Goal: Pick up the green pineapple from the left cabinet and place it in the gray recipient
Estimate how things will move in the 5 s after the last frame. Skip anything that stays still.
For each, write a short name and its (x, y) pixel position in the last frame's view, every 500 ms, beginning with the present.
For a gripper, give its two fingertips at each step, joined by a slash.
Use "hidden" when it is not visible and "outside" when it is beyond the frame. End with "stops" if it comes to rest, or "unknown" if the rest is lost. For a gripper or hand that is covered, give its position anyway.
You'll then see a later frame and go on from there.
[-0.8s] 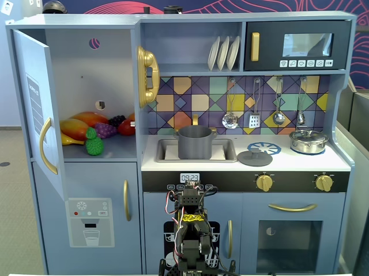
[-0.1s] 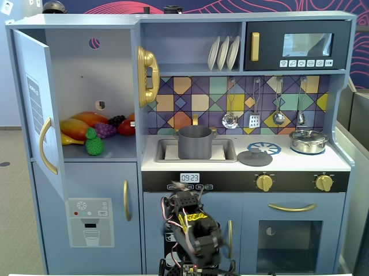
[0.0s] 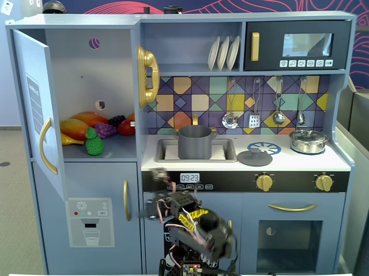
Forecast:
green toy pineapple: (94, 143) (94, 143) (94, 143) (94, 143) (95, 130) (155, 102) hidden hidden hidden (197, 143) (197, 143)
black robot gripper: (137, 214)/(140, 213) (96, 161)/(99, 159) (89, 154)/(107, 147) (84, 147)/(103, 142) (84, 133)/(103, 128) (144, 105)/(163, 101) (169, 113)/(187, 111) (189, 120)/(205, 120) (188, 153)/(199, 153) (190, 202)/(193, 202) (190, 212)/(193, 212)

